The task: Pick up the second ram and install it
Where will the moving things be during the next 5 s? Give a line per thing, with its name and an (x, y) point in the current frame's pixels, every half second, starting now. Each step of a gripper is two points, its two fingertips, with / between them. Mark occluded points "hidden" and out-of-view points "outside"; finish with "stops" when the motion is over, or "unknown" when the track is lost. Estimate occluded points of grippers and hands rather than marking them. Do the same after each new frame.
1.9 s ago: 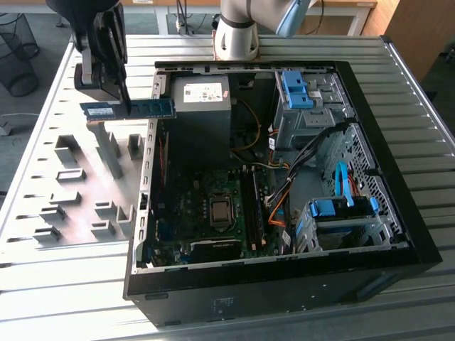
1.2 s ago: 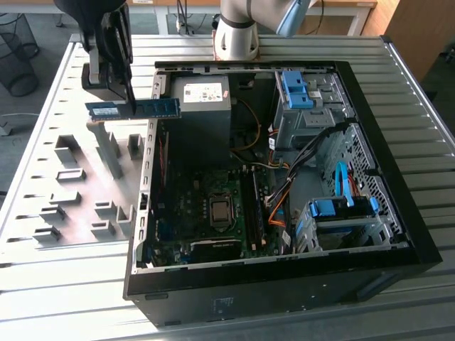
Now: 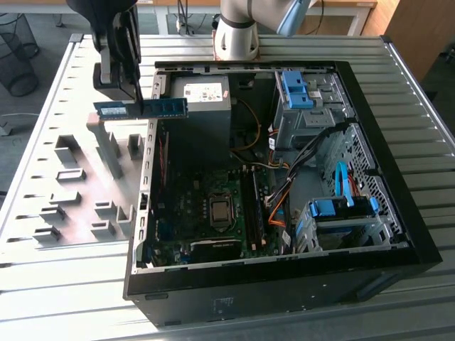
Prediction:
blue RAM stick: (141, 109) (145, 109) (148, 109) (151, 109) (155, 109) (159, 109) (163, 109) (167, 109) (171, 108) (175, 108) (180, 108)
black robot gripper: (134, 114)/(136, 110) (138, 114)/(139, 110) (141, 114)/(143, 110) (145, 114)/(146, 110) (149, 113)/(150, 110) (153, 113)/(154, 110) (157, 113)/(158, 110) (161, 113)/(162, 109) (165, 113)/(166, 109) (169, 113)/(170, 109) (174, 112)/(175, 109)

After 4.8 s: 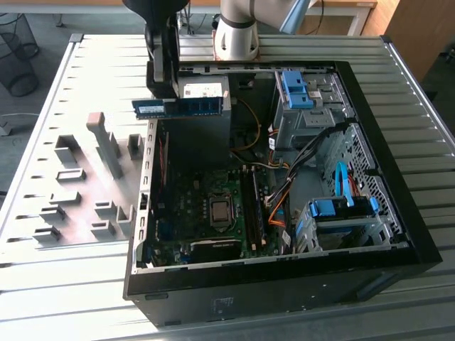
blue RAM stick: (178, 108) (183, 108) (187, 108) (191, 107) (195, 107) (199, 107) (203, 107) (208, 107) (213, 107) (216, 107) (220, 107)
black robot gripper: (172, 112)/(173, 109) (178, 112)/(178, 109) (182, 112)/(183, 109) (186, 112)/(187, 109) (190, 112)/(191, 108) (195, 112)/(195, 108) (199, 112)/(199, 108) (203, 112)/(204, 108) (208, 112)/(208, 108) (212, 111)/(212, 108) (216, 111)/(216, 107)

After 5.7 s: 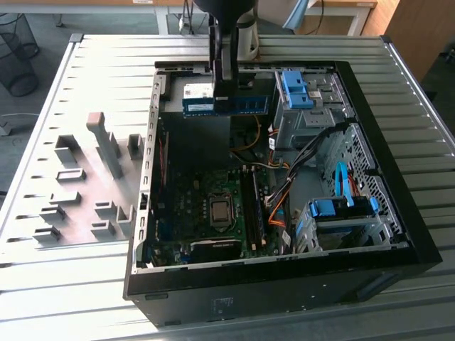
blue RAM stick: (225, 107) (231, 106) (236, 106) (241, 106) (247, 105) (252, 105) stops
black robot gripper: (222, 111)/(222, 107) (227, 111)/(227, 107) (232, 110)/(232, 107) (238, 110)/(238, 107) (244, 110)/(244, 107) (248, 110)/(248, 107) stops

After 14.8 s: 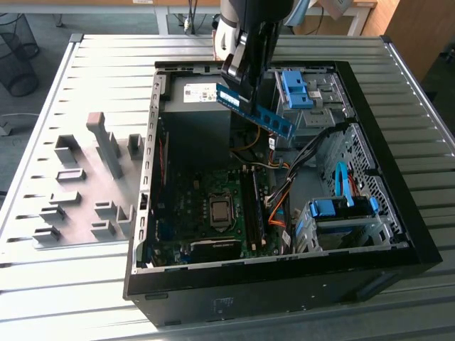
blue RAM stick: (254, 112) (254, 112) (254, 112) (254, 113) (254, 114) (253, 116) (253, 117) (252, 118) stops

